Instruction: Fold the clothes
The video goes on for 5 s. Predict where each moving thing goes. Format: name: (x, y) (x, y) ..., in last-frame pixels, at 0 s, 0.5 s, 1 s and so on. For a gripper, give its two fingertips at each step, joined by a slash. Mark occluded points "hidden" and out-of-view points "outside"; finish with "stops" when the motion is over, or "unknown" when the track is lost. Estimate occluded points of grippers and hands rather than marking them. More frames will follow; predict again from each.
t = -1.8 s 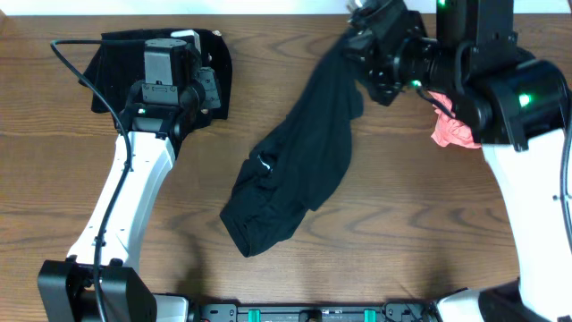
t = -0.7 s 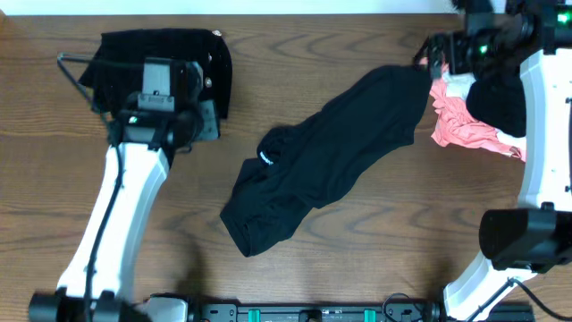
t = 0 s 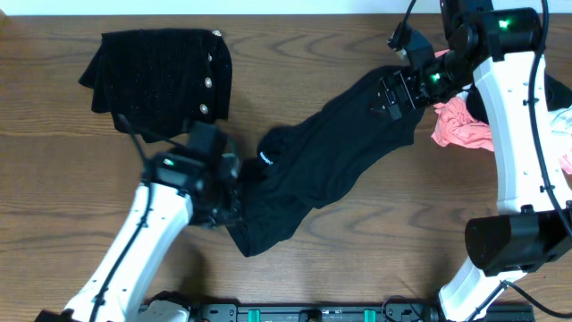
black shirt with white logo: (324, 156) (324, 156) (324, 156) (324, 156) (323, 155) (320, 150) (314, 142) (303, 132) (296, 127) stops
robot's left gripper: (236, 219)/(240, 218) (237, 230)/(261, 221) (242, 226)/(265, 216) (257, 230)/(271, 225) (256, 225)/(259, 224) (268, 188)/(269, 188) (226, 134)/(227, 134) (209, 106)/(210, 106) (200, 57)/(201, 56) (194, 52)/(195, 52) (195, 82)/(196, 82)
robot's right gripper: (370, 110)/(407, 99) (360, 127)/(395, 116) (350, 146)/(384, 136) (350, 144)/(383, 134) (350, 144)/(383, 133) (350, 145)/(379, 136) (322, 154)/(348, 138) (298, 163)/(322, 138) (297, 159)/(322, 137) (301, 170)/(324, 146) (335, 163)/(358, 155)

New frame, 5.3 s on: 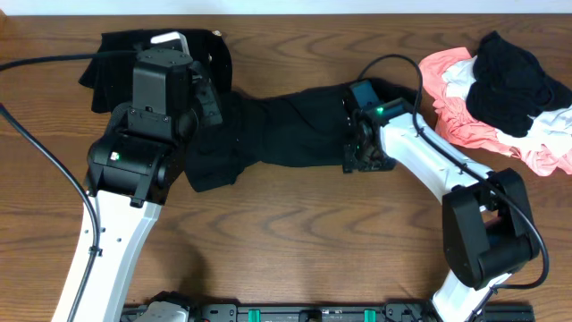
black shirt with white logo: (295, 129) (295, 129) (295, 129) (295, 129) (295, 129) (295, 129) (295, 129) (301, 132) (307, 136) stops
robot's left gripper: (194, 86)/(196, 86) (195, 88)/(196, 88) (196, 91)/(197, 91) (197, 93)/(198, 93) (197, 95)/(199, 95) (198, 98)/(199, 98) (198, 98)/(199, 98) (198, 98)/(199, 98) (198, 100)/(199, 100) stops
robot's right gripper: (349, 167)/(372, 166) (343, 166)/(366, 168) (347, 161)/(370, 164) (347, 150)/(362, 153) (345, 139)/(354, 140) (346, 142)/(354, 143) (341, 140)/(352, 142) (367, 153)/(367, 153) (437, 153)/(437, 153) (446, 103)/(446, 103) (412, 96)/(413, 96)

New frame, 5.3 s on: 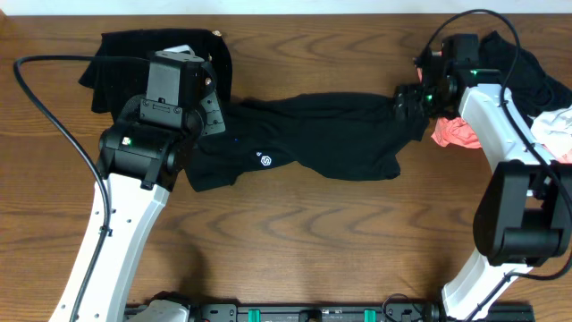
black shirt with white logo: (304, 138) (305, 138) (305, 138) (306, 138) (308, 138) (315, 140) (318, 144) stops
robot's left gripper: (198, 104)/(199, 104) (198, 104)/(199, 104) (198, 105)/(199, 105) (201, 106)/(202, 106) (203, 107)/(204, 107) (203, 107)/(204, 107) (204, 131)/(206, 130) (210, 124)/(234, 120) (208, 125)/(229, 121) (210, 132)/(228, 125) (212, 138)/(230, 130)
robot's right gripper: (392, 106)/(425, 107) (382, 150)/(412, 151) (384, 167)/(409, 166) (379, 175)/(398, 174) (388, 175)/(388, 175) (422, 187)/(422, 187) (431, 194)/(431, 194) (431, 191)/(431, 191) stops

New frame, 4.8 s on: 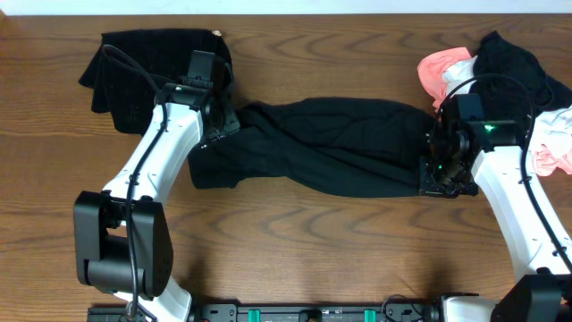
black shirt with white logo: (320, 146) (320, 146) (320, 146) (316, 128) (312, 110) (311, 86) (307, 56) (302, 60) (314, 112) (317, 133) (317, 143)
robot's left gripper: (210, 134)/(228, 126) (220, 144)/(233, 138) (226, 140)/(226, 140) (185, 84)/(186, 84) (125, 50)/(126, 49) outside outside (156, 22)/(157, 22) (171, 114)/(173, 114) (192, 176)/(193, 176) (201, 213)/(202, 213)
robot's right gripper: (431, 189)/(431, 189) (431, 189)/(431, 189) (430, 184)/(430, 184) (443, 116)/(443, 116) (485, 54)/(485, 54) outside outside (472, 24)/(472, 24) (452, 112)/(452, 112) (434, 163)/(434, 163) (431, 189)/(431, 189)

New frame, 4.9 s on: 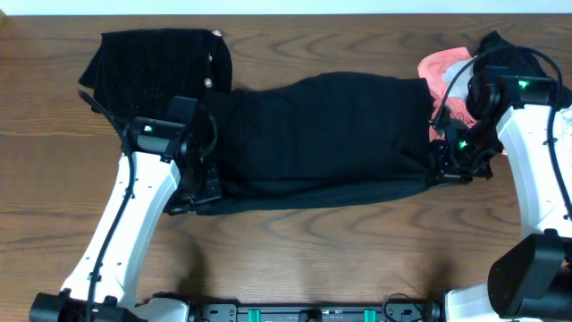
robot's left gripper: (200, 207)/(201, 207) (207, 227)/(208, 226) (217, 174)/(218, 174) (202, 157)/(203, 157) (203, 140)/(204, 140) (201, 144)/(213, 141) (188, 134)/(221, 124) (196, 84)/(233, 79) (220, 41)/(255, 43) (228, 62)/(260, 66) (228, 102)/(258, 106)
robot's right gripper: (431, 184)/(431, 184) (430, 199)/(430, 199) (430, 167)/(430, 167) (446, 163)/(446, 163) (440, 146)/(440, 146) (427, 146)/(443, 148) (426, 126)/(456, 131) (420, 93)/(448, 91) (418, 76)/(446, 73) (411, 82)/(440, 78) (411, 82)/(439, 78)

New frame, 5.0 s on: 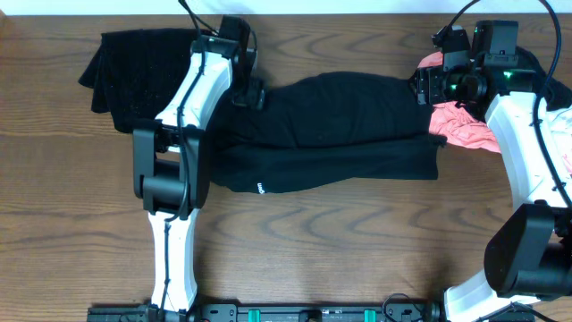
robot's left gripper: (228, 102)/(258, 106) (225, 133)/(247, 135) (233, 124)/(254, 126) (232, 87)/(254, 87) (224, 84)/(245, 83) (229, 97)/(249, 96) (243, 102)/(244, 102) (240, 97)/(240, 97) (231, 82)/(241, 81) (226, 93)/(245, 89) (230, 110)/(247, 106)
robot's right gripper: (411, 82)/(439, 78) (411, 83)/(439, 79) (411, 83)/(440, 79) (409, 87)/(437, 83) (406, 91)/(433, 88) (403, 89)/(431, 85) (408, 80)/(429, 76) (410, 58)/(419, 56) (402, 69)/(418, 67) (399, 76)/(416, 73) (398, 77)/(416, 74)

